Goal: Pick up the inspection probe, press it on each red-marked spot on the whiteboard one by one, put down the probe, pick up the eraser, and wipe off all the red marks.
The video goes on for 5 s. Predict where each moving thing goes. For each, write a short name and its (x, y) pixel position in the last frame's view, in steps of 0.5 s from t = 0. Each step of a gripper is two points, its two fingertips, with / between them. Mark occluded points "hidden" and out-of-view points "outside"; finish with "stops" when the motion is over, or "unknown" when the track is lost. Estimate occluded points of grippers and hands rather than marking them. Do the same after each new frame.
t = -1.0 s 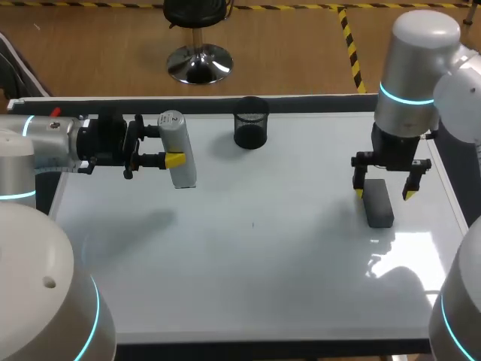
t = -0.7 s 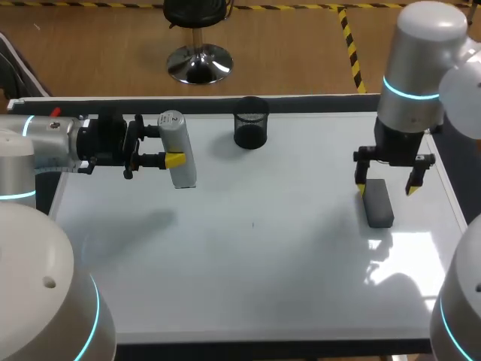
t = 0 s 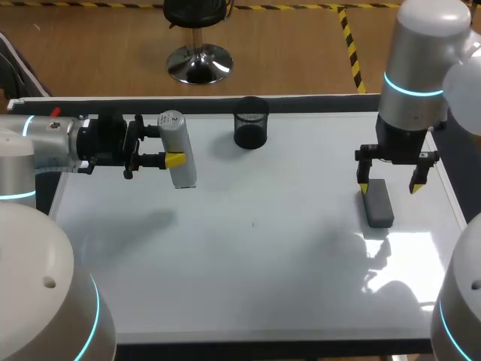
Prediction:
silver cylindrical inspection probe: (177, 149) (179, 147) (185, 141) (195, 127) (207, 108) (218, 92) (230, 79) (240, 69) (247, 66) (251, 69) (250, 71)
robot's left gripper: (187, 138)/(186, 156) (187, 138)/(186, 156) (194, 133)/(192, 151) (206, 116)/(203, 133) (217, 97)/(213, 113) (230, 83)/(225, 99) (240, 70)/(234, 85) (253, 61)/(246, 75) (259, 58)/(252, 71) (263, 61)/(256, 74) (261, 62)/(254, 75)

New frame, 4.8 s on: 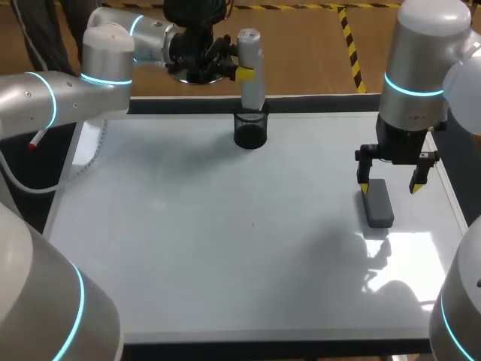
silver cylindrical inspection probe: (251, 70) (248, 74) (249, 80) (250, 87) (251, 95) (251, 99) (251, 102) stops
robot's left gripper: (262, 62)/(255, 75) (258, 66)/(251, 78) (258, 72)/(252, 83) (261, 80)/(255, 91) (261, 86)/(255, 96) (260, 91)/(255, 101) (259, 95)/(254, 105) (260, 96)/(254, 107) (262, 92)/(252, 110) (261, 88)/(251, 106) (254, 80)/(244, 99)

